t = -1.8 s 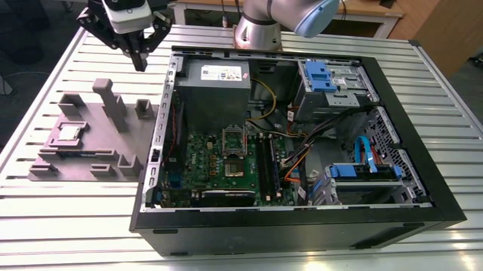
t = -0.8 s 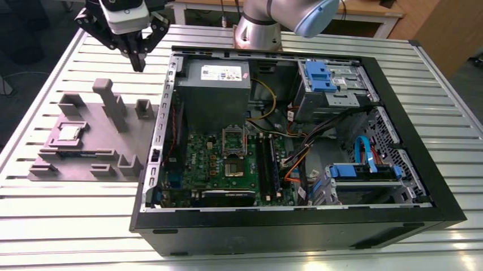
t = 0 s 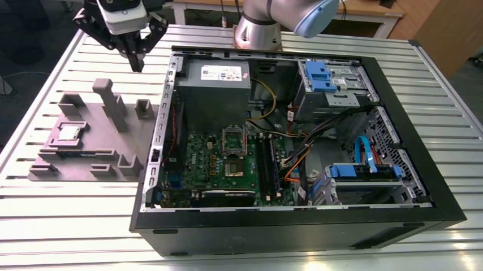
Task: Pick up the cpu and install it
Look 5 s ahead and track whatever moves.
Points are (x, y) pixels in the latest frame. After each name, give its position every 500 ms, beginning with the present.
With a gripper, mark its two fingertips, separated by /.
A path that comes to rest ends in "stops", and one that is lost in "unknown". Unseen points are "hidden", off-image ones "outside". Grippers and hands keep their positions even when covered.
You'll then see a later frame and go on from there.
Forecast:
gripper: (139, 70)/(139, 70) (138, 70)/(138, 70) (137, 70)/(137, 70) (136, 70)/(136, 70) (135, 70)/(135, 70) (134, 71)/(134, 71) (133, 71)/(132, 71) (132, 71)/(132, 71) (130, 71)/(130, 71) stops

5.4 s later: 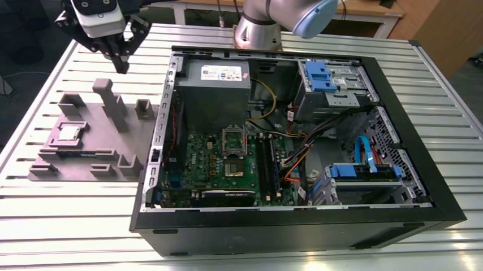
gripper: (124, 72)/(124, 72) (119, 72)/(119, 72) (114, 73)/(113, 73) (111, 73)/(110, 73) (110, 73)/(110, 73) (109, 73)/(109, 73) stops

